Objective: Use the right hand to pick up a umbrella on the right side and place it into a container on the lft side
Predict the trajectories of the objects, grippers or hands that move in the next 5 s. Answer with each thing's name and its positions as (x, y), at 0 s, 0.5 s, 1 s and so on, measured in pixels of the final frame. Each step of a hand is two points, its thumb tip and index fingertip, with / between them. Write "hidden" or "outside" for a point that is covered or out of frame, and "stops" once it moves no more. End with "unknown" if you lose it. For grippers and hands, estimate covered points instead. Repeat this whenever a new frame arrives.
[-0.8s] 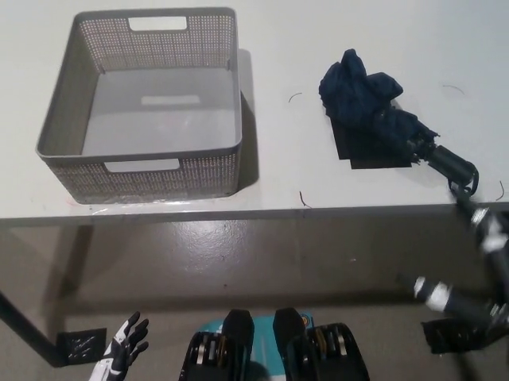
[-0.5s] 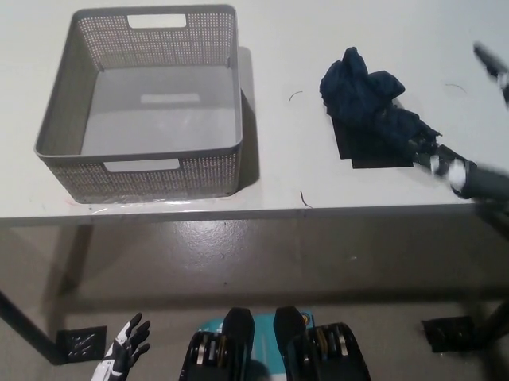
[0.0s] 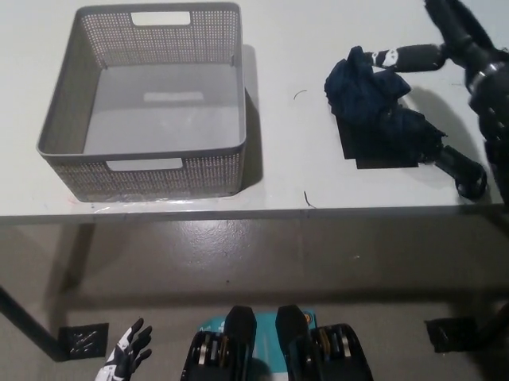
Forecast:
dark blue folded umbrella: (388, 121) (388, 121) (404, 124) (408, 122) (370, 82) (227, 32) (100, 23) (86, 66) (145, 94) (163, 94) (158, 95)
left robot hand: (129, 352)/(142, 319) (136, 356)/(150, 325) (143, 355)/(157, 324) (149, 353)/(164, 321) (149, 354)/(164, 322) (148, 360)/(162, 328) (155, 364)/(170, 332) (159, 365)/(175, 332) stops
right robot hand: (364, 58)/(406, 0) (360, 129)/(383, 74) (383, 151)/(402, 113) (406, 144)/(416, 110) (359, 108)/(378, 70) (220, 61)/(231, 10) (96, 56)/(93, 6) (91, 74)/(87, 7) (136, 85)/(136, 3) (196, 146)/(206, 64) (284, 263)/(312, 183)

